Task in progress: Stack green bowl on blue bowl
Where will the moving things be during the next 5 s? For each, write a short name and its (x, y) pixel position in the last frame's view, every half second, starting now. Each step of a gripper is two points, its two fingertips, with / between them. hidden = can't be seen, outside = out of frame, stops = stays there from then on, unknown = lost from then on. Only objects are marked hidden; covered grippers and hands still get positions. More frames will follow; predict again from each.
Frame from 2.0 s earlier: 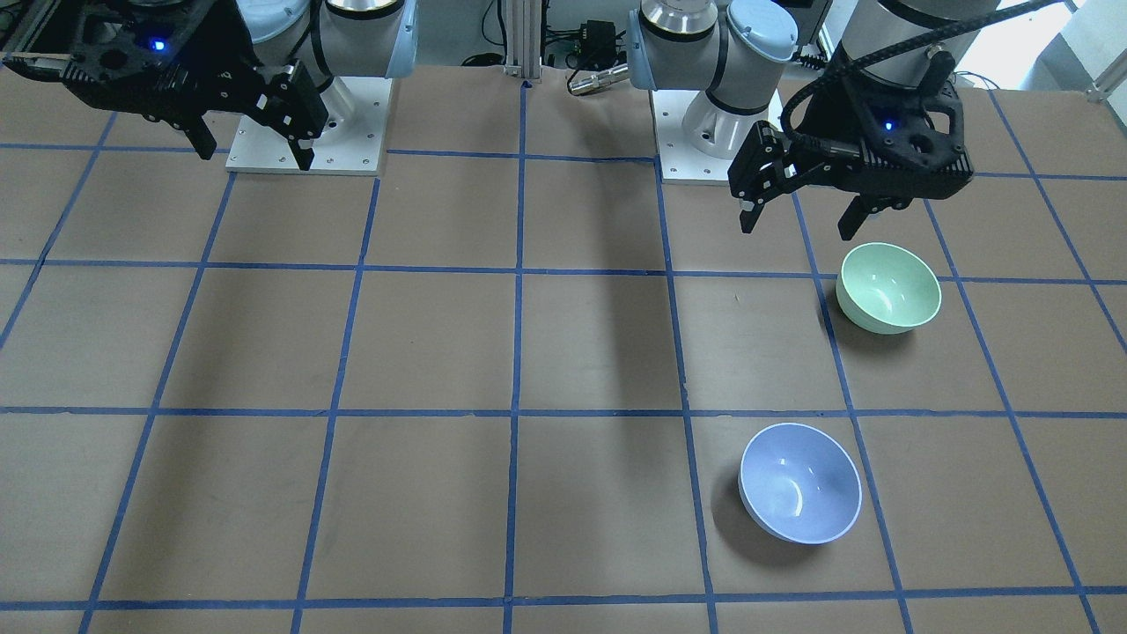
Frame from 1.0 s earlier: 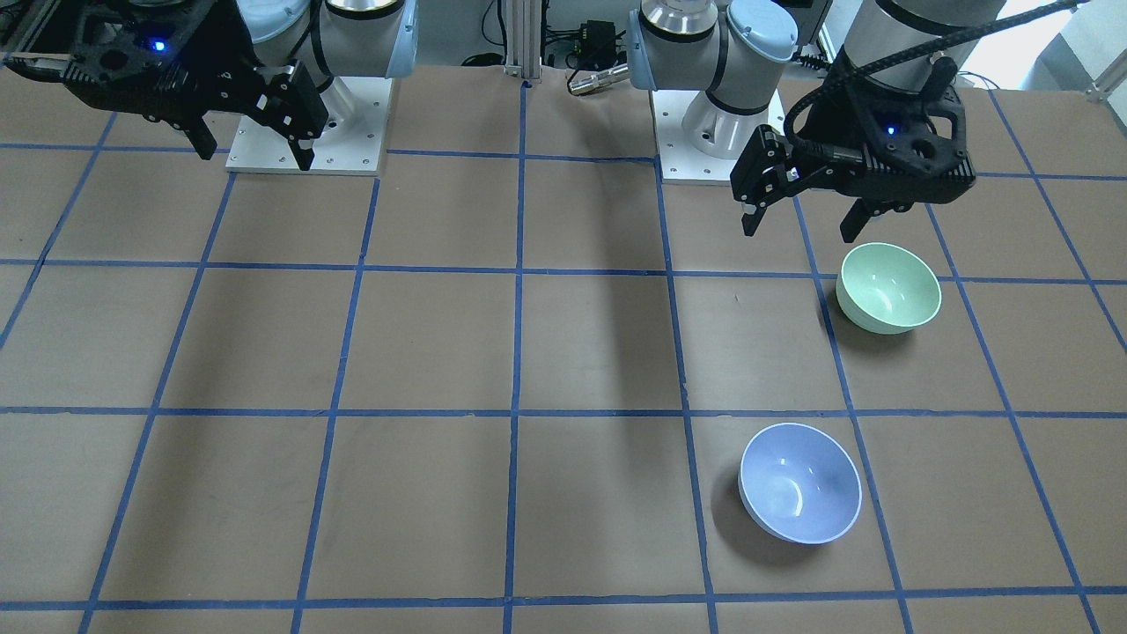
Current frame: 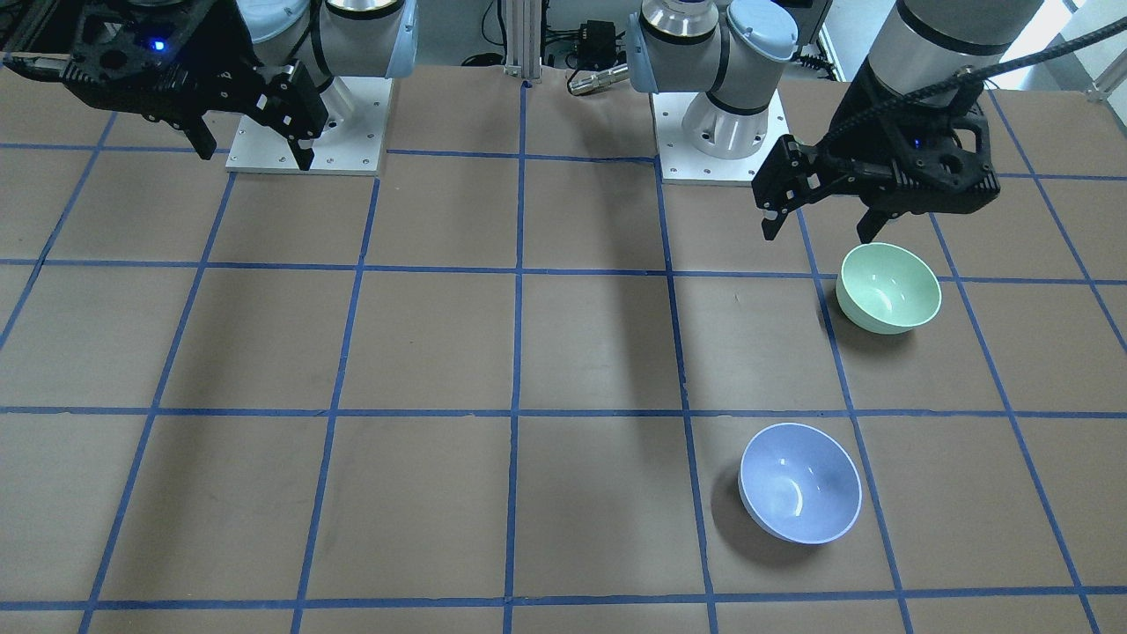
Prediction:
robot's left gripper: (857, 238)/(771, 235) (921, 251)/(841, 254) (979, 255)/(909, 260) (999, 254)/(937, 253) (1000, 263)/(944, 259) (991, 275)/(939, 271) (966, 296)/(916, 290) (951, 292)/(903, 285) (940, 292)/(893, 286) (934, 296)/(888, 288) (932, 299)/(888, 292)

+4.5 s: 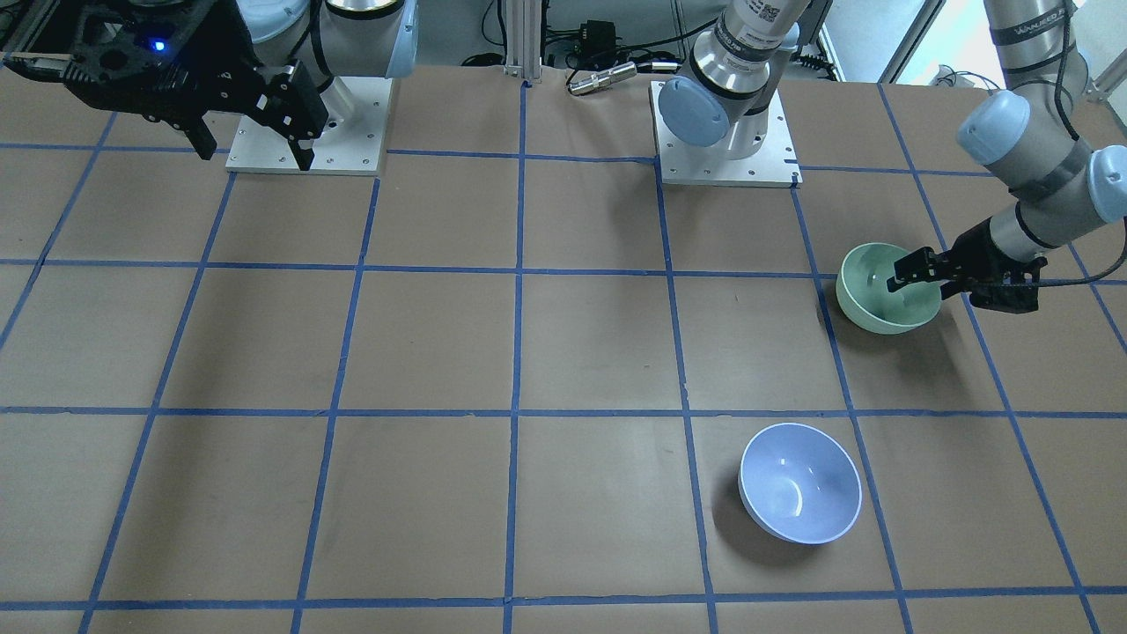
green bowl: (888, 289) (888, 289) (888, 289) (888, 288) (889, 287) (889, 287) (887, 286) (882, 293) (880, 317) (878, 341) (874, 369)
robot's left gripper: (934, 295)/(888, 288) (932, 299)/(888, 292) (924, 300)/(887, 295) (908, 301)/(897, 299) (906, 301)/(900, 300) (906, 302)/(900, 301) (908, 301)/(902, 300) (902, 294)/(898, 294) (903, 290)/(899, 289) (912, 317)/(907, 317) (891, 380)/(886, 380)

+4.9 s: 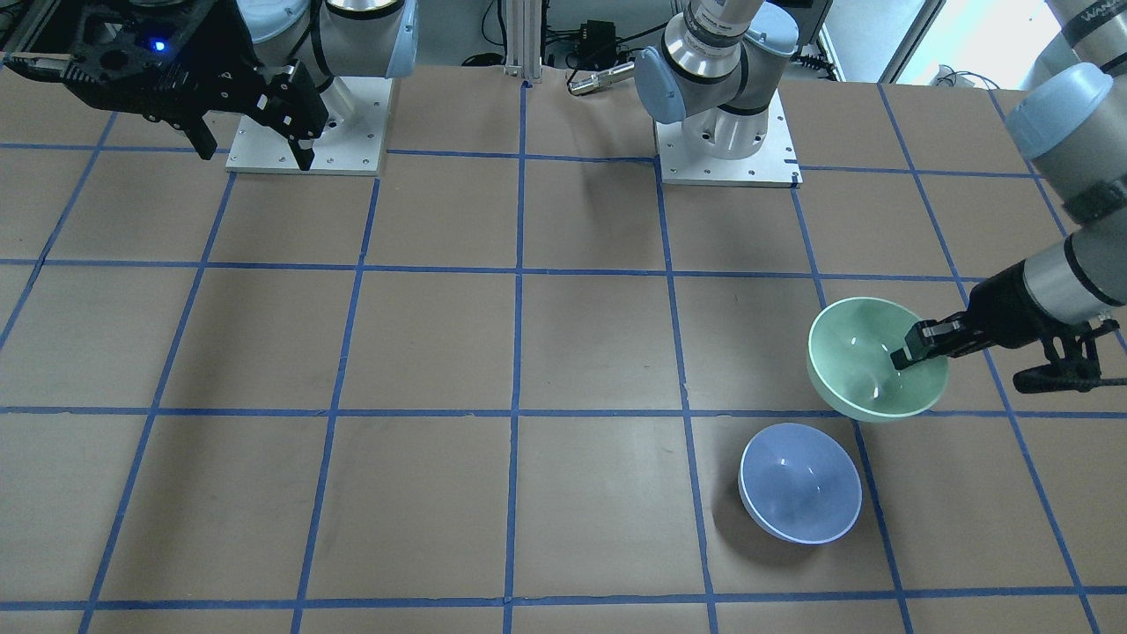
green bowl: (877, 359) (864, 398) (851, 437) (837, 476) (824, 480) (811, 480) stops
robot's left gripper: (899, 361)/(893, 362) (879, 435)/(874, 436) (865, 475)/(859, 476) (858, 474)/(852, 476) (852, 460)/(846, 461) (854, 458)/(847, 459) (873, 453)/(828, 461) (865, 436)/(799, 443) (811, 374)/(730, 375) (816, 244)/(727, 242) (846, 235)/(761, 235)

